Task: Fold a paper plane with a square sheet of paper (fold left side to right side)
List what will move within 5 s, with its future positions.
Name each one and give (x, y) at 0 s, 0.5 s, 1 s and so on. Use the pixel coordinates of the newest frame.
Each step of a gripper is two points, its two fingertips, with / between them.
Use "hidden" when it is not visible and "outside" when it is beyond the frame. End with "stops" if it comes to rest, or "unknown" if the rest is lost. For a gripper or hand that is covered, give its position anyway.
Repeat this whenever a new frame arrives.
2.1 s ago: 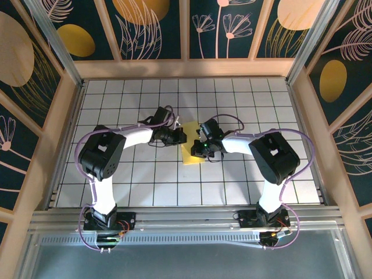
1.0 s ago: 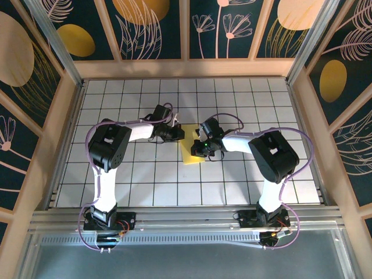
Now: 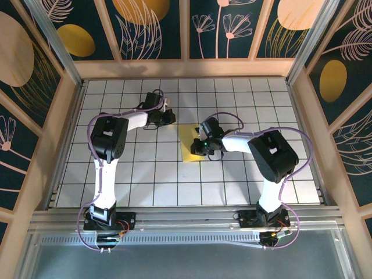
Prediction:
robot's left gripper: (174, 120)/(174, 120) (180, 130)/(181, 130) (183, 130)/(183, 130) (182, 128)/(182, 128) (176, 121)/(177, 121) (175, 128)/(175, 128) (182, 138)/(182, 138) stops
robot's right gripper: (193, 153)/(193, 153) (193, 153)/(193, 153) (193, 153)/(193, 153) (193, 153)/(193, 153) (193, 153)/(193, 153) (193, 153)/(193, 153) (192, 153)/(192, 153) (192, 151)/(196, 152) (203, 155)/(208, 157) (200, 157)/(204, 159) (198, 155)/(202, 157)

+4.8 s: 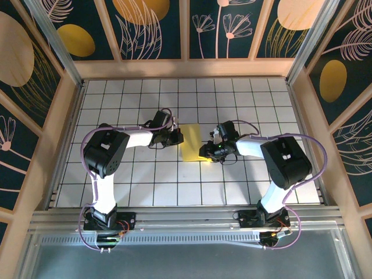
robot's left gripper: (182, 140)/(182, 140) (182, 140)/(182, 140) (182, 140)/(183, 140) (178, 137)/(184, 136) (186, 145)/(196, 149) (193, 152)/(205, 161) (195, 152)/(201, 156) (198, 155)/(198, 155) (195, 150)/(195, 150) stops
robot's right gripper: (199, 156)/(203, 158) (197, 149)/(201, 152) (198, 140)/(201, 142) (199, 142)/(199, 142) (199, 141)/(199, 141) (200, 141)/(200, 141) (200, 140)/(200, 140) (200, 140)/(200, 140) (216, 126)/(218, 128) (204, 150)/(204, 150) (202, 155)/(202, 155)

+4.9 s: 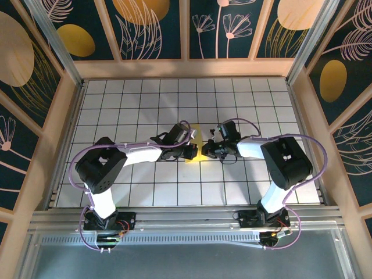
robot's left gripper: (196, 152)/(196, 152) (191, 152)/(191, 152) (188, 151)/(188, 151) (186, 150)/(186, 150) (185, 149)/(185, 149) stops
robot's right gripper: (201, 153)/(201, 153) (202, 155)/(202, 155) (201, 155)/(201, 155) (201, 155)/(201, 155) (200, 155)/(201, 155) (200, 155)/(200, 155) (200, 155)/(200, 155) (200, 154)/(200, 154) (196, 148)/(196, 148) (189, 146)/(189, 146) (189, 147)/(189, 147)

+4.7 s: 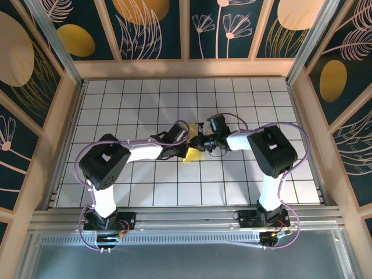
robot's left gripper: (183, 149)/(183, 149) (183, 148)/(183, 148) (183, 148)/(183, 148) (178, 138)/(183, 139) (183, 157)/(185, 156) (188, 156)/(189, 156) (187, 157)/(188, 157) stops

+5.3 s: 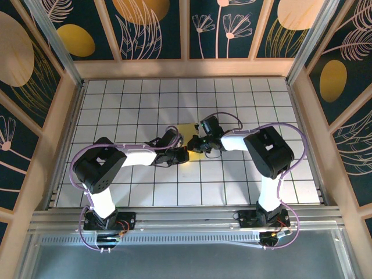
robot's left gripper: (187, 158)/(187, 158) (187, 158)/(187, 158) (188, 158)/(188, 158) (188, 158)/(188, 158) (188, 157)/(188, 157) (188, 157)/(188, 157) (188, 157)/(189, 157) (190, 154)/(191, 154) (195, 149)/(195, 149) stops
robot's right gripper: (188, 149)/(188, 149) (189, 148)/(189, 148) (193, 145)/(193, 145) (197, 141)/(198, 141) (205, 135)/(205, 135) (195, 140)/(195, 140) stops

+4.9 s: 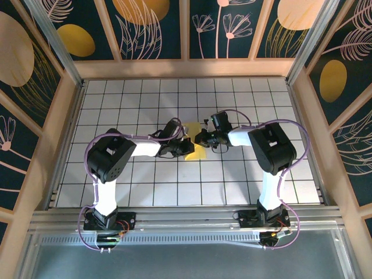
robot's left gripper: (193, 151)/(193, 151) (190, 154)/(191, 154) (188, 156)/(189, 156) (185, 158)/(186, 158) (183, 160)/(184, 160) (178, 159)/(178, 159) (172, 143)/(178, 142) (183, 142)/(184, 142) (182, 140)/(182, 140) stops
robot's right gripper: (195, 143)/(195, 143) (194, 143)/(194, 143) (194, 143)/(194, 143) (194, 143)/(194, 143) (194, 143)/(194, 143) (193, 142)/(194, 143) (199, 130)/(205, 133) (205, 139)/(213, 143) (200, 140)/(206, 143) (192, 139)/(198, 142) (188, 135)/(192, 138)

